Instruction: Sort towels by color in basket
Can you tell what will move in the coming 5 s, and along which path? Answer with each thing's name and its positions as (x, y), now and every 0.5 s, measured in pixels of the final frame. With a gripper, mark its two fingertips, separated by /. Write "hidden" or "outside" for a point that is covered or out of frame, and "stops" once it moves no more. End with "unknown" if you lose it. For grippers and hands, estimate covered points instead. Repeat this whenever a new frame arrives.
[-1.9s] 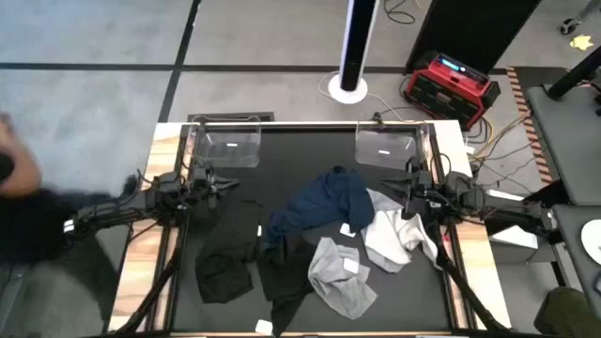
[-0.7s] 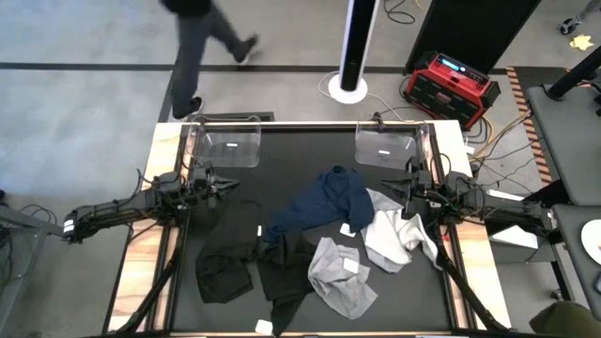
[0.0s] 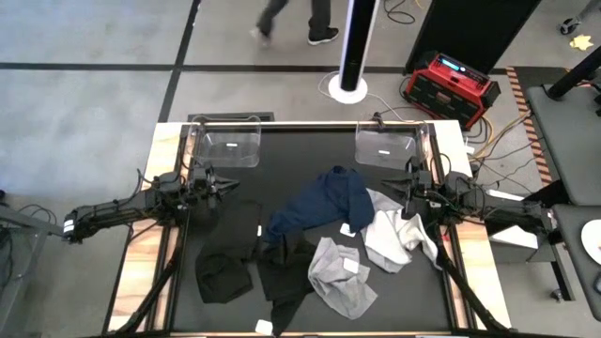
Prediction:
left gripper: (239, 181)/(239, 183) (239, 181)/(239, 183) (239, 181)/(239, 183) (236, 180)/(236, 181) (227, 176)/(227, 177) (231, 173)/(231, 175) (240, 173)/(240, 175) (241, 172)/(241, 174) stops
right gripper: (381, 183)/(381, 181) (381, 183)/(381, 181) (381, 183)/(381, 181) (381, 181)/(381, 179) (377, 177)/(377, 175) (361, 170)/(361, 168) (349, 173)/(349, 166) (336, 185)/(336, 166) (329, 200)/(328, 173) (328, 203)/(327, 185) (328, 197)/(328, 193)

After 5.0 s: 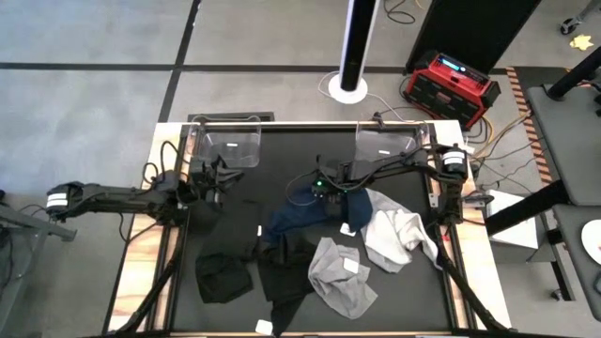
navy blue cloth: (323, 204) (314, 195) (331, 164) (348, 132) (365, 118) (382, 109) (385, 108) (379, 116) (375, 123) (369, 131) (370, 134)
right gripper: (328, 197)/(328, 193) (324, 177)/(324, 174) (344, 144)/(346, 141) (365, 110)/(368, 108) (377, 98)/(380, 96) (387, 91)/(389, 90) (388, 90)/(390, 90) (381, 96)/(384, 96) (374, 107)/(377, 106) (368, 120)/(371, 118) (369, 127)/(371, 124)

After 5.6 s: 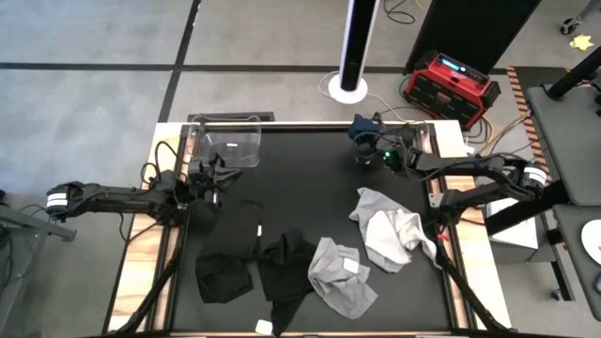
right gripper: (369, 135)/(372, 132) (364, 141)/(379, 128) (363, 143)/(382, 127) (364, 141)/(381, 127) (366, 136)/(378, 126) (368, 131)/(375, 125) (369, 127)/(374, 125) (370, 126)/(374, 124) (369, 127)/(373, 125) (365, 121)/(368, 119) (362, 119)/(364, 117)

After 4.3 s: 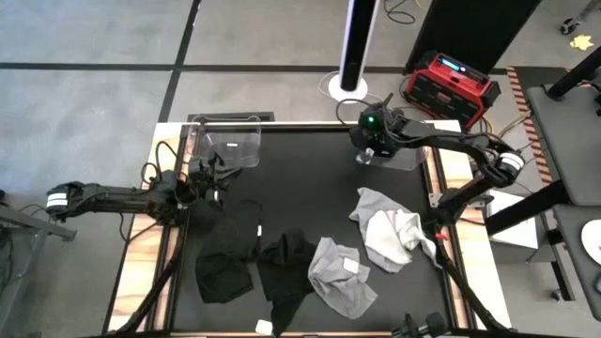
right gripper: (367, 126)/(371, 124) (361, 115)/(364, 112) (363, 129)/(366, 126) (365, 140)/(369, 136) (362, 141)/(373, 130) (363, 142)/(379, 127) (365, 148)/(381, 131) (362, 150)/(378, 132) (359, 150)/(375, 132) (358, 150)/(372, 133) (359, 161)/(370, 149)

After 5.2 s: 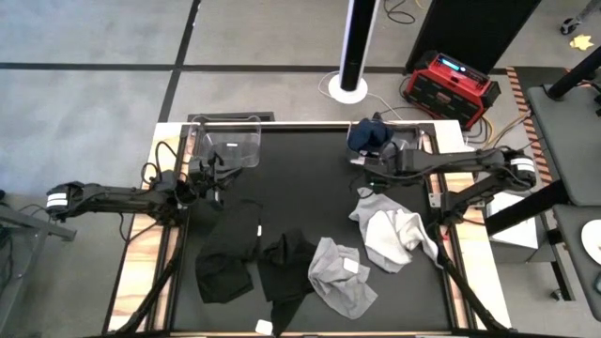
gray cloth: (383, 223) (383, 223) (383, 223) (383, 223) (383, 223) (383, 223) (383, 223) (383, 223) (383, 223) (380, 223) (366, 214)
white cloth: (398, 237) (398, 237) (398, 237) (398, 237) (398, 237) (398, 237) (398, 237) (398, 237) (398, 237) (396, 235) (384, 228)
left gripper: (243, 169)/(243, 171) (243, 169)/(243, 171) (243, 169)/(243, 171) (243, 169)/(243, 171) (243, 169)/(243, 171) (243, 169)/(243, 171) (244, 170)/(244, 172) (253, 179)/(253, 181) (257, 178)/(257, 180) stops
right gripper: (361, 167)/(369, 156) (359, 163)/(363, 157) (362, 155)/(364, 150) (360, 158)/(362, 154) (349, 167)/(354, 160) (356, 170)/(361, 162) (351, 177)/(355, 163) (355, 212)/(356, 186) (359, 218)/(361, 199) (360, 212)/(362, 205) (357, 196)/(358, 193)

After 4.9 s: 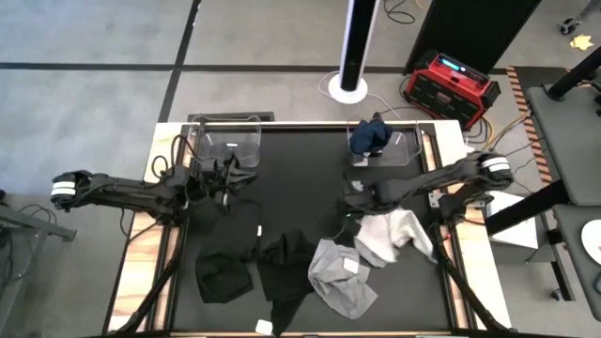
gray cloth: (374, 221) (333, 189) (346, 179) (335, 160) (329, 153) (326, 157) (319, 155) (311, 153) (304, 161) (297, 169) (285, 181)
white cloth: (393, 233) (350, 209) stops
left gripper: (257, 175)/(257, 177) (258, 173)/(258, 175) (257, 170)/(257, 175) (259, 165)/(262, 179) (264, 165)/(268, 184) (273, 167)/(275, 187) (283, 161)/(286, 180) (293, 156)/(298, 173) (283, 158)/(287, 170) (274, 160)/(276, 167) (263, 158)/(264, 161)
right gripper: (357, 203)/(358, 199) (358, 171)/(359, 167) (353, 162)/(354, 160) (342, 144)/(343, 141) (334, 133)/(335, 130) (330, 129)/(331, 126) (322, 128)/(323, 125) (315, 126)/(316, 123) (321, 139)/(324, 127) (328, 151)/(333, 131) (334, 161)/(342, 134)

